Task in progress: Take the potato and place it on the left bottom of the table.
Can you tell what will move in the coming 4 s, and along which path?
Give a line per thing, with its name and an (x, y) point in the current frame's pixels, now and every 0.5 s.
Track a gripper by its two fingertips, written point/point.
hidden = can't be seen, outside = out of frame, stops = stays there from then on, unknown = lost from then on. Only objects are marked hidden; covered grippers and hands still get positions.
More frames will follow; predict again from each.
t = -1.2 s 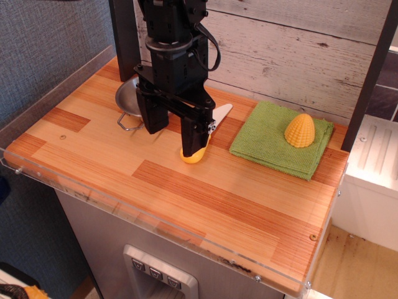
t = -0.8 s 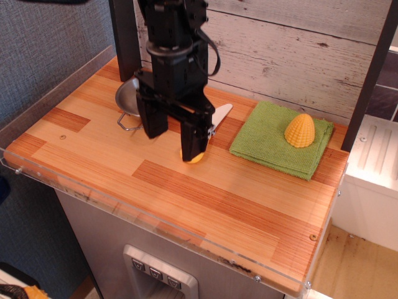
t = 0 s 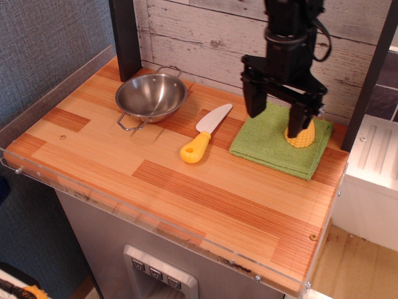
yellow toy corn: (300, 131) (300, 131) (300, 132) (296, 125) (203, 121) (102, 121) (71, 130) (65, 148) (65, 154)
black robot gripper: (255, 115)/(294, 135) (266, 120)/(304, 143) (278, 129)/(311, 148) (279, 124)/(310, 139) (187, 121)/(218, 133) (88, 121)/(116, 132) (57, 131)/(83, 143) (50, 149)/(76, 160) (47, 151)/(76, 164)

